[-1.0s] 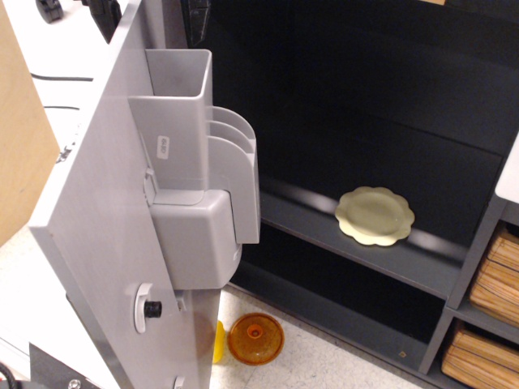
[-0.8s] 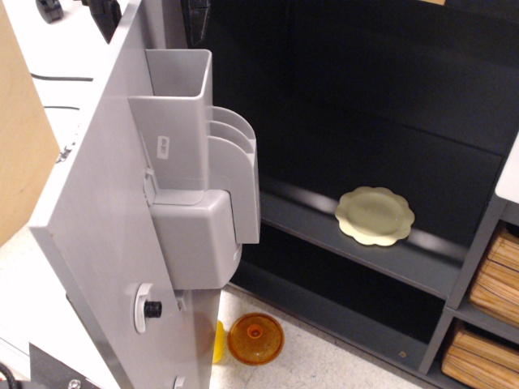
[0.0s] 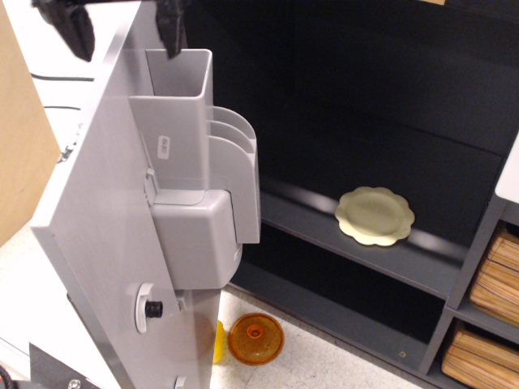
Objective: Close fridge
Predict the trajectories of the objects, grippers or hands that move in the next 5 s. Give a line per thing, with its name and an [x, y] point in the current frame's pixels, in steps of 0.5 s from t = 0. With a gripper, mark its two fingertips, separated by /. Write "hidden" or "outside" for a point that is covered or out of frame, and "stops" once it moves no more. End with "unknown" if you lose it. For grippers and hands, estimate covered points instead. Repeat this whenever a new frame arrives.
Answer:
gray fridge door: [146, 223] [146, 223] [146, 223] [190, 220] [234, 217] [272, 212] [287, 200] [301, 187] [324, 174] [333, 165] [336, 161]
black robot gripper: [88, 61]/[173, 58] [69, 124]/[167, 130] [66, 145]/[173, 157] [84, 125]/[184, 142] [103, 105]/[196, 126] [130, 96]/[217, 121] [195, 129]/[273, 158] [259, 163]/[330, 196] [312, 148]/[379, 174] [336, 148]/[402, 170] [344, 148]/[410, 169]

